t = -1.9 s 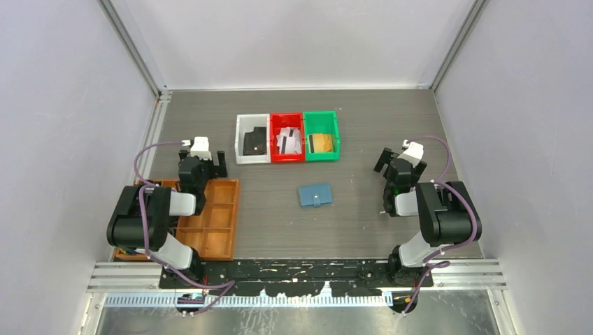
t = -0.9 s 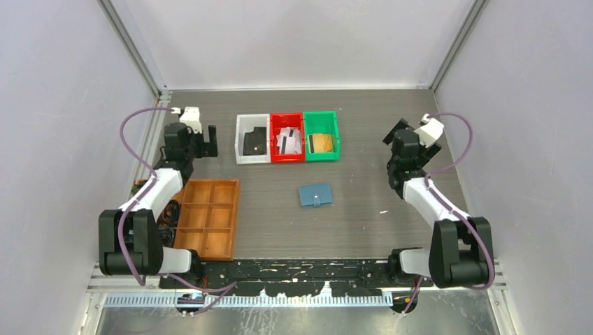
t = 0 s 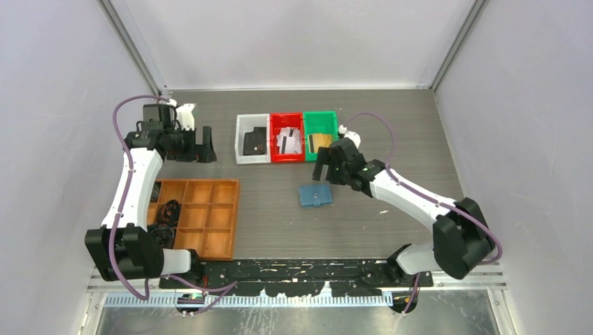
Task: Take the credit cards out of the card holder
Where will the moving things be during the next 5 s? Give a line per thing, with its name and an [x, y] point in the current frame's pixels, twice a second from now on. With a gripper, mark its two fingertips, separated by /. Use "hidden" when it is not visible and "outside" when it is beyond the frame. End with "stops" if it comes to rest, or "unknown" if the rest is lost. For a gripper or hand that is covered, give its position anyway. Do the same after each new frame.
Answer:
blue card holder: [315, 194] [313, 194] [300, 194] [298, 195] [295, 198] [295, 198] [295, 198] [290, 198] [287, 198] [286, 198] [280, 182]
robot's left gripper: [190, 156]/[216, 158] [198, 161]/[222, 163] [218, 167]/[241, 172] [232, 173]/[254, 182] [246, 177]/[260, 201] [245, 182]/[254, 212] [252, 178]/[255, 207] [252, 176]/[255, 205] [254, 175]/[259, 203] [249, 174]/[258, 202] [252, 169]/[267, 197]
robot's right gripper: [315, 174]/[341, 178] [314, 195]/[335, 196] [312, 197]/[316, 198] [308, 191]/[308, 191] [296, 172]/[297, 172] [290, 170]/[312, 177] [301, 187]/[321, 193] [295, 186]/[305, 191] [289, 184]/[292, 186] [281, 189]/[283, 190] [280, 167]/[280, 168]

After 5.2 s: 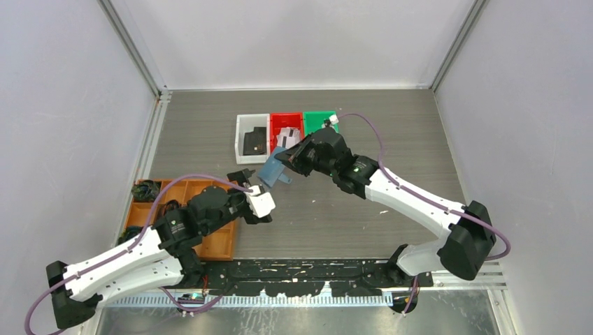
blue card holder: [274, 167] [274, 171] [274, 174] [286, 167] [288, 167] [286, 160] [286, 158] [287, 156] [286, 158] [281, 164] [276, 171]
robot's left gripper: [254, 170]/[268, 199] [259, 159]/[270, 174] [262, 168]/[263, 169] [280, 154]/[281, 155] [281, 159]/[282, 160] [276, 150]/[277, 151] [278, 151]/[279, 152] [278, 149]/[279, 150] [278, 150]/[279, 151] [271, 156]/[272, 157] [266, 156]/[273, 170]
robot's right gripper: [278, 157]/[278, 157] [271, 162]/[271, 163] [279, 149]/[293, 161] [312, 182]/[328, 174] [286, 194]/[293, 184] [297, 192]/[298, 183] [298, 184]/[301, 178] [294, 175]/[299, 171] [287, 163]/[289, 153] [281, 162]/[281, 160] [277, 164]/[278, 164]

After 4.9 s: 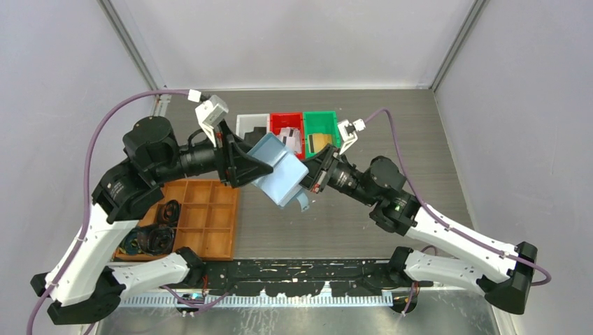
robot's left gripper: [266, 155]/[272, 167] [258, 156]/[269, 185] [264, 164]/[275, 195] [260, 160]/[272, 191] [263, 163]/[275, 193] [263, 160]/[276, 185] [255, 158]/[266, 180] [259, 162]/[270, 188] [261, 160]/[274, 190] [259, 163]/[271, 195] [258, 160]/[271, 189]

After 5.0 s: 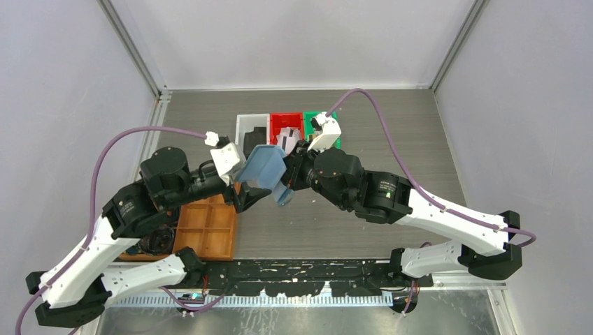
blue card holder: [266, 172] [267, 170] [272, 168] [270, 174] [274, 181] [275, 181] [276, 182] [277, 184] [277, 186] [274, 188] [272, 196]
white credit card: hidden hidden hidden [259, 164] [264, 172] [265, 172] [265, 174] [265, 175] [265, 174] [264, 177] [261, 185]
robot's left gripper: [258, 160]/[271, 189] [256, 156]/[271, 184] [249, 150]/[264, 174] [248, 150]/[263, 172] [256, 163]/[263, 177] [260, 164]/[265, 174] [261, 173]/[262, 175] [263, 178]/[264, 180] [265, 176]/[266, 178] [266, 178]/[267, 181] [262, 181]/[265, 191]
robot's right gripper: [274, 164]/[276, 164] [274, 163]/[277, 163] [281, 166]/[284, 165] [277, 171]/[279, 171] [277, 175]/[279, 175] [277, 177]/[279, 176] [283, 184]/[303, 170] [281, 188]/[300, 162] [283, 183]/[286, 178] [270, 185]/[271, 182] [270, 189]/[270, 188]

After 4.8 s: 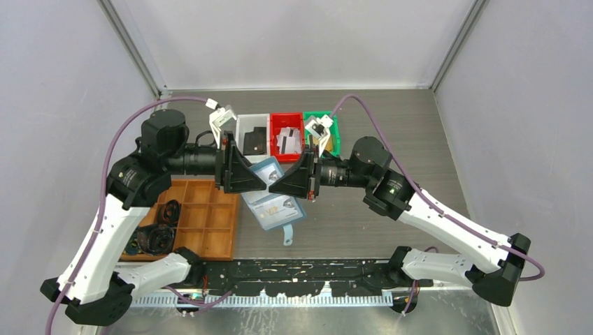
blue card holder: [272, 193] [270, 203] [270, 200] [267, 169] [268, 167] [267, 166] [265, 161] stops
white credit card: [263, 181] [258, 191] [256, 192] [254, 167] [255, 164] [253, 163] [251, 158] stops
robot's left gripper: [263, 176]/[266, 184] [259, 197]/[259, 203] [257, 209]/[257, 211] [259, 173]/[260, 173] [261, 171]/[262, 171] [261, 169]/[262, 169] [260, 166]/[260, 166] [260, 161]/[260, 161] stops
robot's right gripper: [270, 186]/[270, 185] [265, 194]/[265, 194] [260, 199]/[266, 191] [293, 148]/[302, 145] [267, 168]/[272, 169] [263, 169]/[267, 170] [263, 166]/[264, 166] [262, 161]/[263, 161] [269, 167]/[269, 167] [260, 169]/[260, 169] [266, 167]/[266, 167]

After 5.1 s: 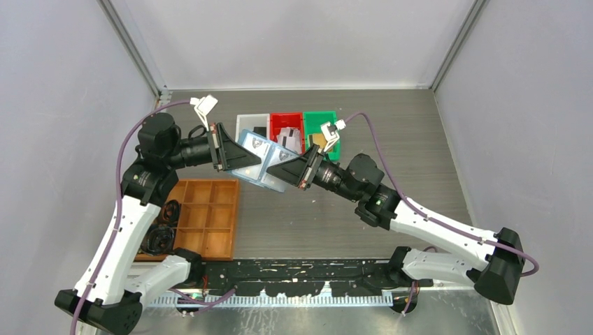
white credit card: [252, 155] [249, 154] [245, 153] [244, 154] [245, 155] [246, 155] [245, 155] [256, 158] [262, 159] [278, 165] [316, 154]
robot's right gripper: [268, 167]/[269, 168] [261, 162]/[264, 163] [257, 159]/[259, 160] [257, 156]/[257, 156] [263, 157]/[263, 157] [260, 157]/[261, 158] [258, 157]/[258, 157] [269, 164]/[269, 164] [265, 164]/[265, 165] [280, 171]/[280, 171] [322, 137]/[322, 138]

